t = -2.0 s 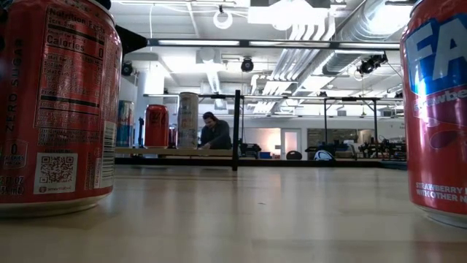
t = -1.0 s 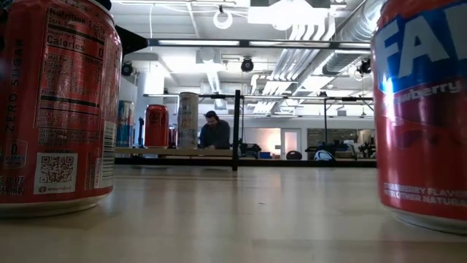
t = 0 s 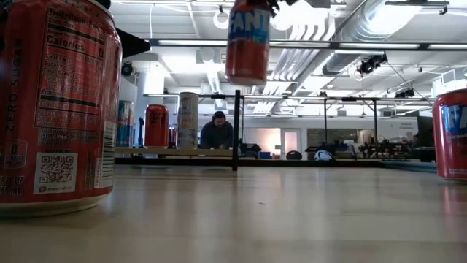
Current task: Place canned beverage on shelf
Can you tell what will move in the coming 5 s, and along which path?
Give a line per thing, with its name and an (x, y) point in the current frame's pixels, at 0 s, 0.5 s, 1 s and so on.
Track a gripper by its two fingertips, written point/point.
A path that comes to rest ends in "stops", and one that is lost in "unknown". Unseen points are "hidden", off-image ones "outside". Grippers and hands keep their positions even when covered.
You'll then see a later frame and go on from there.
red strawberry Fanta can: (248, 43) (219, 64) (218, 86) (216, 108) (216, 126) stops
robot's left gripper: (151, 46)/(151, 46) (159, 56)/(159, 56) (163, 56)/(163, 56) (163, 56)/(163, 56) (163, 56)/(163, 56) (163, 56)/(163, 56) (163, 54)/(163, 54) (164, 52)/(164, 52) (157, 33)/(157, 33) (143, 31)/(143, 31) (131, 37)/(131, 37)
robot's right gripper: (244, 2)/(236, 18) (215, 36)/(209, 43) (217, 72)/(214, 76) (209, 93)/(208, 96) (209, 105)/(208, 107) (208, 105)/(209, 107) (205, 80)/(208, 82) (207, 83)/(207, 84) (208, 84)/(208, 84) (236, 62)/(236, 62) (221, 40)/(221, 40)

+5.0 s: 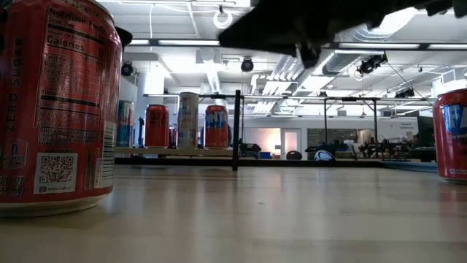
red Coca-Cola Zero can: (57, 106) (57, 106) (57, 106) (60, 108) (79, 105) (126, 88) (164, 80) (162, 80) (161, 72) (160, 64) (163, 72)
tall slim silver can: (188, 121) (188, 121) (188, 121) (188, 121) (188, 121) (188, 121) (188, 121) (189, 123) (192, 128) (196, 134) (198, 137)
robot's left gripper: (131, 37)/(131, 37) (118, 34)/(118, 34) (110, 30)/(110, 30) (103, 20)/(103, 20) (90, 3)/(90, 3) (77, 7)/(77, 7) (88, 9)/(88, 9) (92, 14)/(92, 14) stops
robot's right gripper: (221, 40)/(221, 40) outside outside/(122, 35) (17, 1)/(116, 58) (7, 51)/(82, 78) (109, 57)/(119, 66) (165, 41)/(160, 49) (152, 68)/(151, 75) (146, 86)/(152, 91) (157, 50)/(156, 59) (153, 46)/(150, 56)

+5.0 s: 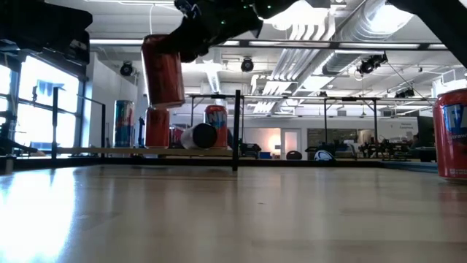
red Coca-Cola Zero can: (163, 72) (190, 104) (208, 134) (208, 134) (208, 135) (209, 135) (209, 135) (216, 135) (221, 136) stops
robot's left gripper: (89, 15)/(89, 15) (89, 15)/(89, 15) (100, 27)/(100, 27) (106, 34)/(106, 34) (129, 66)/(129, 66) (151, 96)/(151, 96) (193, 118)/(193, 118) (201, 133)/(201, 133) (200, 132)/(200, 132) (185, 111)/(185, 111) (174, 103)/(174, 105)
robot's right gripper: (153, 46)/(150, 56) (182, 76)/(175, 85) (197, 108)/(194, 115) (202, 90)/(198, 104) (223, 55)/(218, 63) (210, 100)/(210, 100) (199, 110)/(199, 110) (227, 131)/(227, 131) (253, 105)/(253, 105) (268, 79)/(268, 79) (245, 60)/(246, 60)

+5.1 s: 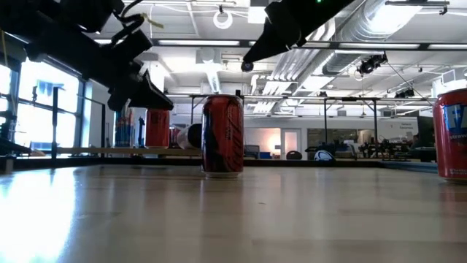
tall slim silver can: (193, 137) (193, 137) (193, 137) (193, 137) (192, 137) (188, 136) (182, 136) (181, 136) (182, 136) (186, 136) (193, 137)
robot's left gripper: (173, 105)/(174, 108) (184, 108)/(185, 127) (201, 108)/(205, 128) (195, 118)/(200, 130) (198, 125)/(198, 126) (194, 113)/(194, 113) (182, 91)/(185, 95) (156, 103)/(156, 103) (159, 123)/(159, 123) (167, 135)/(167, 135) (171, 135)/(171, 135)
robot's right gripper: (245, 61)/(246, 61) (243, 64)/(249, 62) (246, 69)/(251, 67) (246, 69)/(252, 67) (246, 69)/(252, 67) (246, 69)/(252, 67) (246, 69)/(252, 67) (221, 41)/(221, 41) (205, 90)/(205, 90) (203, 116)/(203, 116) (204, 120)/(204, 120)

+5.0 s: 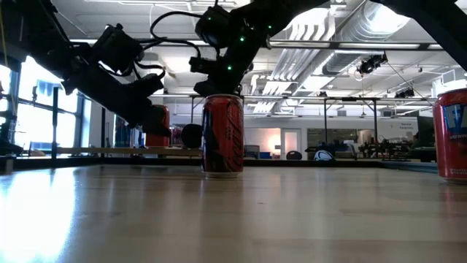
tall slim silver can: (193, 137) (196, 137) (196, 137) (196, 137) (196, 137) (189, 137) (175, 137) (169, 137) (169, 137) (169, 137) (225, 138)
robot's left gripper: (171, 135)/(171, 135) (172, 133)/(172, 133) (159, 123)/(159, 123) (159, 119)/(159, 119) (160, 111)/(160, 111) (157, 111)/(157, 111) (157, 111)/(157, 111) (150, 101)/(150, 101) (144, 88)/(144, 88) stops
robot's right gripper: (204, 120)/(204, 120) (197, 118)/(197, 117) (193, 115)/(198, 104) (186, 83)/(188, 82) (188, 94)/(189, 94) (198, 125)/(198, 125) (186, 120)/(186, 120) (166, 108)/(166, 108) (166, 119)/(166, 119) (161, 128)/(161, 128) (156, 118)/(156, 118)

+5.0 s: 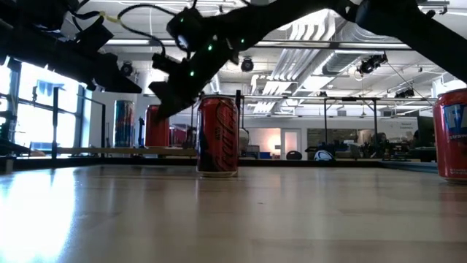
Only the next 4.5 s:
tall slim silver can: (225, 138) (222, 138) (221, 138) (223, 138) (222, 138) (220, 138) (218, 138) (193, 126) (176, 110) (182, 41)
robot's left gripper: (142, 90)/(142, 90) (142, 90)/(142, 90) (154, 98)/(154, 98) (196, 105)/(205, 98) (210, 132)/(224, 127) (211, 136)/(223, 135) (204, 137)/(212, 138) (178, 121)/(185, 121) (158, 113)/(164, 109) (166, 50)/(165, 36)
robot's right gripper: (156, 118)/(156, 118) (177, 86)/(177, 86) (227, 77)/(227, 77) (268, 51)/(268, 51) (269, 52)/(269, 52) (269, 52)/(269, 52) (269, 52)/(269, 52) (270, 54)/(270, 54) (266, 59)/(266, 59) (241, 10)/(245, 19)

